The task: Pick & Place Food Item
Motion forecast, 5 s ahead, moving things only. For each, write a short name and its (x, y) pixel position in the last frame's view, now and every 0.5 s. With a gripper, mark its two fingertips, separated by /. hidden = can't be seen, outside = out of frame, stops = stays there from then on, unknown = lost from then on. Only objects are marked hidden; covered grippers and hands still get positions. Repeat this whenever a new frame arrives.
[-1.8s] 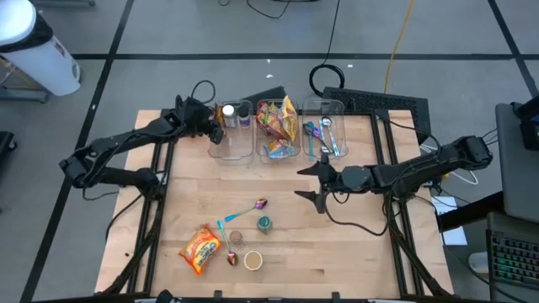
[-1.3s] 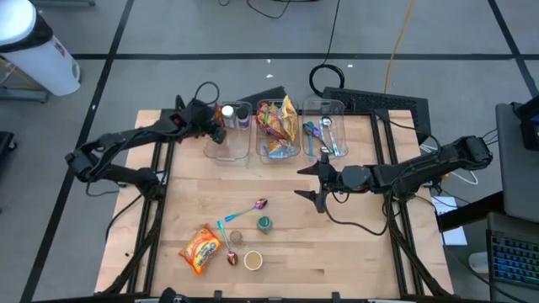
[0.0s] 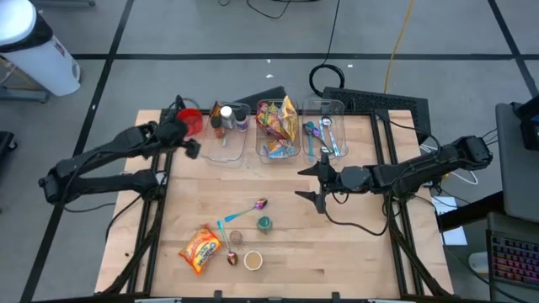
green-capped spice jar: (264, 224) (264, 224) (264, 224) (264, 224) (264, 224) (264, 224) (264, 222) (264, 219) (262, 209) (261, 203) (261, 203)
robot's left gripper: (179, 134)/(195, 141) (181, 151)/(197, 154) (198, 149)/(211, 155) (217, 159)/(225, 170) (231, 180)/(236, 193) (240, 180)/(244, 195) (243, 178)/(248, 192) (245, 178)/(249, 193) (249, 182)/(250, 199) (261, 190)/(259, 207) (263, 192)/(261, 209)
robot's right gripper: (295, 191)/(298, 174) (295, 191)/(298, 174) (295, 191)/(298, 174) (295, 191)/(298, 174) (288, 214)/(288, 196) (277, 236)/(276, 219) (261, 233)/(263, 216) (264, 227)/(265, 217) (263, 218)/(264, 208) (261, 212)/(263, 203) (260, 212)/(261, 202)

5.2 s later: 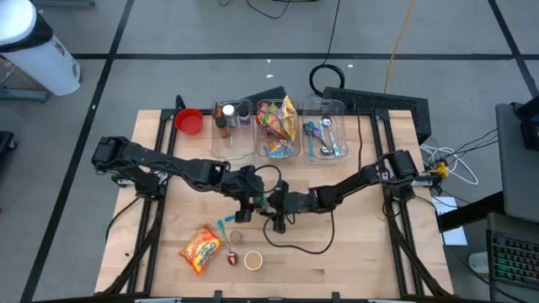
green-capped spice jar: (261, 203) (259, 201) (241, 156) (231, 113) hidden hidden (229, 122) stops
robot's left gripper: (263, 192)/(262, 206) (260, 189)/(259, 201) (236, 145)/(240, 157) (226, 116)/(233, 125) (230, 118)/(237, 125) (226, 115)/(234, 121) (223, 117)/(232, 123) (218, 112)/(232, 122) (191, 133)/(205, 139) (195, 145)/(209, 149) (210, 141)/(221, 146)
robot's right gripper: (260, 212)/(261, 202) (261, 216)/(262, 201) (265, 216)/(266, 198) (273, 212)/(275, 194) stops

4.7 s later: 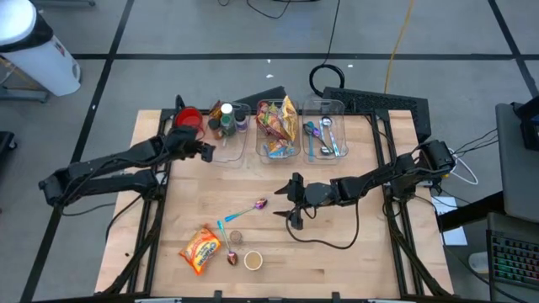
purple spoon with blue handle: (248, 210) (248, 210) (248, 210) (248, 210) (248, 210) (248, 210) (248, 210) (248, 211) (248, 210) (253, 199) (276, 169)
robot's left gripper: (203, 142)/(215, 147) (209, 139)/(220, 144) (178, 143)/(194, 147) (193, 148)/(206, 152) (202, 147)/(213, 152) stops
robot's right gripper: (273, 212)/(275, 194) (273, 212)/(275, 194) (274, 213)/(275, 195) (274, 213)/(275, 195) (273, 213)/(276, 195) (266, 209)/(274, 199) (261, 206)/(267, 200) (264, 204)/(268, 200) (265, 201)/(265, 201) (265, 192)/(265, 192) (296, 162)/(296, 162)

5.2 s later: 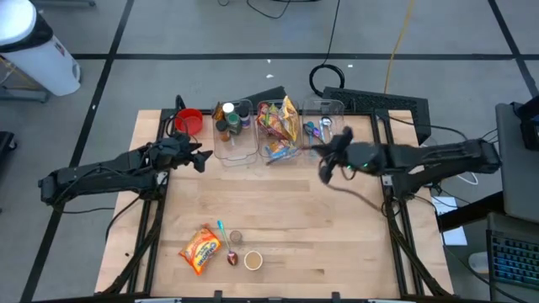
purple spoon with blue handle: (290, 154) (318, 132) (318, 132) (318, 133) stops
robot's left gripper: (202, 144)/(213, 151) (202, 144)/(213, 151) (202, 144)/(213, 151) (202, 144)/(213, 151) (202, 144)/(213, 151) (202, 144)/(213, 151) (202, 144)/(213, 151) (205, 139)/(215, 146) (207, 135)/(216, 141) (208, 131)/(216, 135) (209, 131)/(216, 136)
robot's right gripper: (312, 148)/(312, 148) (342, 128)/(342, 128) (341, 124)/(341, 124) (331, 134)/(331, 134) (323, 130)/(324, 129) (327, 119)/(330, 108) (307, 166)/(309, 154) (304, 211)/(300, 197) (284, 238)/(280, 224) (270, 267)/(264, 246) (252, 272)/(248, 251)

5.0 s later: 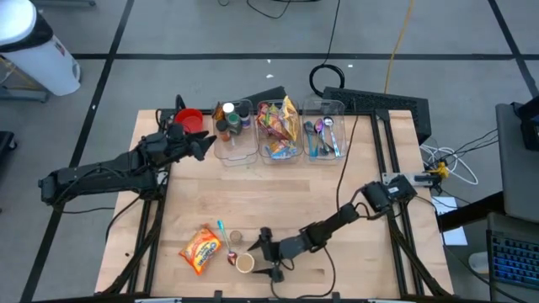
tan-lidded spice jar: (245, 263) (243, 259) (243, 256) (246, 227) (250, 203) (252, 204) (252, 205) (252, 204) (248, 192) (242, 174) (235, 144)
robot's left gripper: (209, 131)/(216, 136) (209, 131)/(216, 136) (210, 133)/(217, 138) (226, 160)/(227, 173) (245, 189)/(241, 207) (250, 191)/(249, 208) (250, 199)/(246, 217) (248, 199)/(245, 219) (251, 192)/(250, 208) (243, 169)/(244, 187) (227, 131)/(233, 145)
robot's right gripper: (252, 272)/(248, 251) (246, 273)/(242, 252) (244, 267)/(241, 251) (251, 235)/(252, 218) (253, 208)/(257, 194) (252, 211)/(255, 197) (252, 211)/(254, 196) (251, 211)/(254, 196) (249, 210)/(252, 195) (256, 218)/(260, 197) (278, 219)/(277, 197)

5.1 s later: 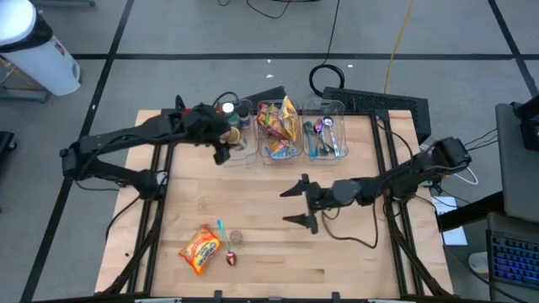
tan-lidded spice jar: (233, 137) (240, 129) (243, 130) stops
robot's left gripper: (230, 130)/(235, 144) (237, 126)/(244, 137) (239, 126)/(247, 135) (234, 119)/(245, 133) (225, 152)/(231, 170) (226, 215)/(221, 241) (232, 225)/(231, 248) (239, 227)/(237, 250) (238, 232)/(237, 244) (239, 233)/(239, 239) (237, 230)/(236, 247)

